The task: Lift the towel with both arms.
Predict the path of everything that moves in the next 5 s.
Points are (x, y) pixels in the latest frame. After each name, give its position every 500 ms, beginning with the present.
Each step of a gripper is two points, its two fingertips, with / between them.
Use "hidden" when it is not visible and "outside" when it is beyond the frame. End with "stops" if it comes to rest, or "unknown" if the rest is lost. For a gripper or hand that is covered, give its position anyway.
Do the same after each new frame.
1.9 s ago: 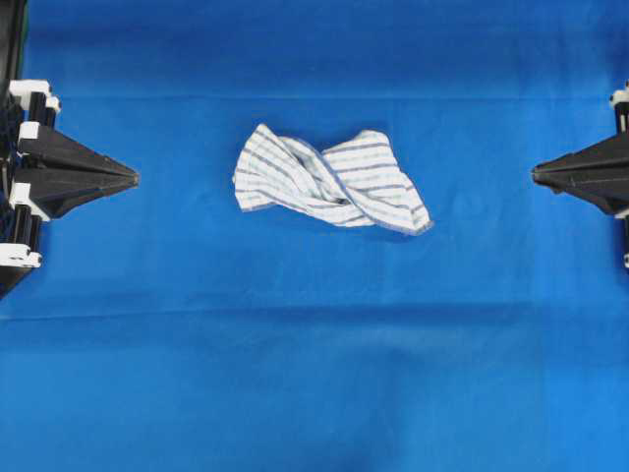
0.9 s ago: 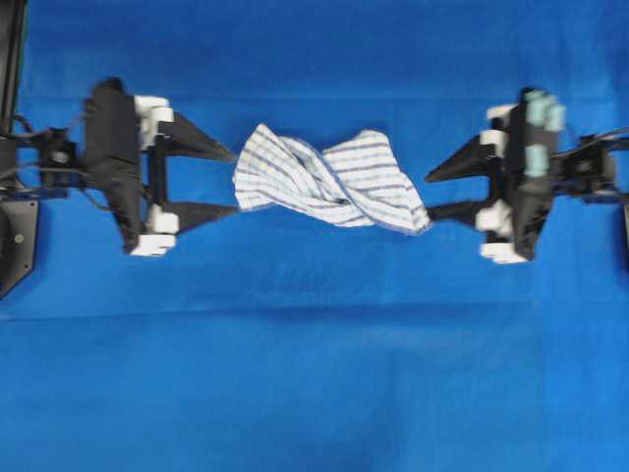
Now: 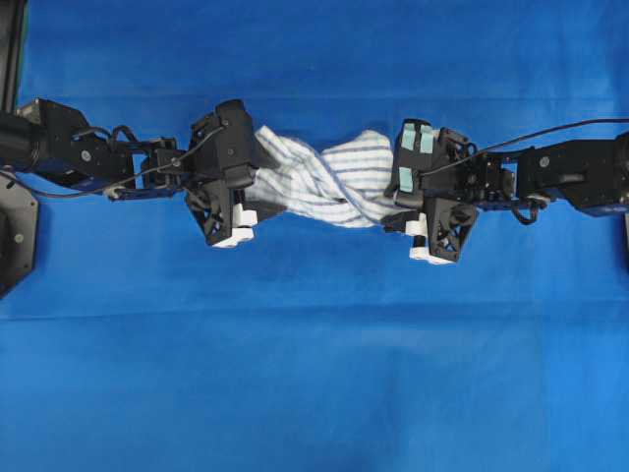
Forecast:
white towel with blue stripes: (329, 181) (325, 178) (326, 147) (328, 115) (332, 109) (334, 188) (334, 206) (334, 206) (333, 206) (332, 206) (328, 208)
robot's left gripper: (283, 163)/(289, 208) (281, 179)/(282, 186) (271, 136)/(272, 144) (260, 91)/(261, 100) (262, 90)/(262, 101) (253, 53)/(257, 152) (259, 121)/(259, 205) (264, 198)/(260, 267) (266, 234)/(259, 297) (263, 244)/(258, 290) (255, 258)/(254, 263)
robot's right gripper: (383, 232)/(388, 184) (387, 213)/(389, 190) (393, 176)/(396, 149) (409, 117)/(413, 84) (421, 104)/(424, 69) (417, 130)/(427, 43) (413, 181)/(419, 107) (379, 242)/(381, 181) (363, 266)/(364, 211) (361, 265)/(362, 218) (359, 248)/(360, 228)

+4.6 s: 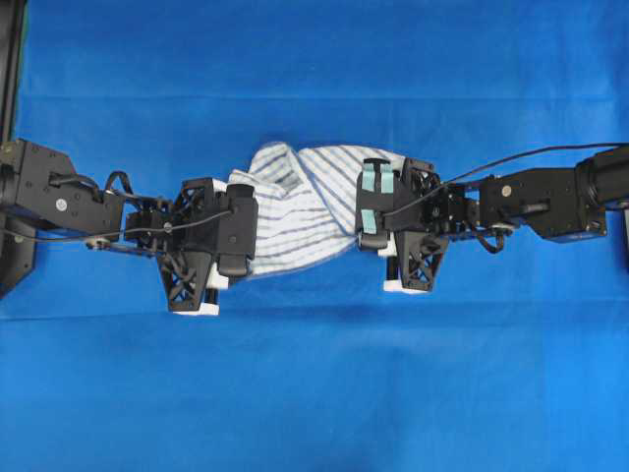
white towel with blue stripes: (332, 206) (327, 208) (322, 209) (305, 150) (310, 126) (320, 144) (331, 163) (340, 178) stops
robot's left gripper: (259, 251)/(257, 275) (256, 256)/(255, 261) (255, 212)/(254, 217) (214, 111)/(214, 118) (206, 74)/(206, 82) (208, 32)/(209, 132) (241, 70)/(240, 172) (298, 144)/(298, 221) (311, 182)/(311, 247) (308, 200)/(309, 258) (307, 226)/(307, 230)
robot's right gripper: (360, 254)/(361, 228) (358, 243)/(359, 223) (361, 202)/(362, 178) (377, 108)/(380, 77) (396, 75)/(400, 39) (393, 105)/(404, 10) (400, 137)/(410, 53) (416, 194)/(427, 129) (411, 228)/(422, 173) (404, 232)/(414, 181) (404, 197)/(408, 182)

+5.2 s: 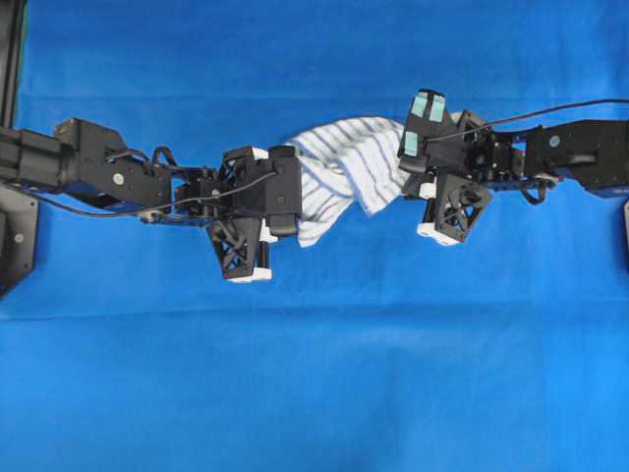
white towel with blue stripes: (341, 176) (327, 173) (313, 167) (304, 141) (300, 150) (303, 194) stops
robot's left gripper: (304, 225)/(304, 229) (286, 199)/(286, 204) (254, 137)/(254, 143) (223, 92)/(224, 99) (223, 89)/(223, 102) (213, 53)/(214, 155) (239, 137)/(237, 218) (247, 179)/(244, 249) (257, 200)/(256, 262) (257, 225)/(256, 243) (257, 222)/(257, 227)
robot's right gripper: (404, 196)/(408, 181) (405, 166)/(409, 149) (419, 107)/(424, 86) (431, 61)/(437, 36) (429, 62)/(435, 34) (422, 91)/(441, 4) (396, 164)/(409, 93) (370, 202)/(380, 141) (359, 230)/(367, 177) (360, 217)/(364, 193) (364, 206)/(366, 188)

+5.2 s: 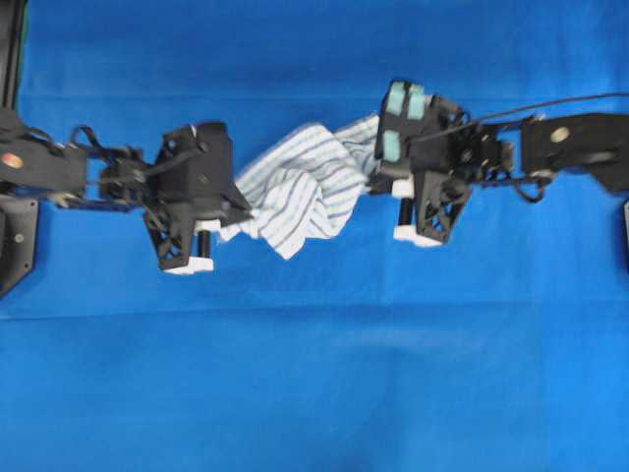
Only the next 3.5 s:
white towel with blue stripes: (309, 184) (316, 159) (316, 96) (314, 125) (311, 155) (309, 184) stops
robot's left gripper: (258, 211)/(258, 217) (230, 154)/(229, 162) (176, 87)/(176, 97) (171, 82)/(171, 93) (170, 39)/(169, 145) (191, 80)/(191, 175) (208, 143)/(208, 218) (202, 181)/(202, 246)
robot's right gripper: (368, 192)/(371, 173) (384, 133)/(389, 110) (421, 55)/(427, 26) (424, 51)/(431, 20) (418, 72)/outside (413, 109)/(432, 24) (369, 183)/(381, 114) (342, 228)/(350, 170)

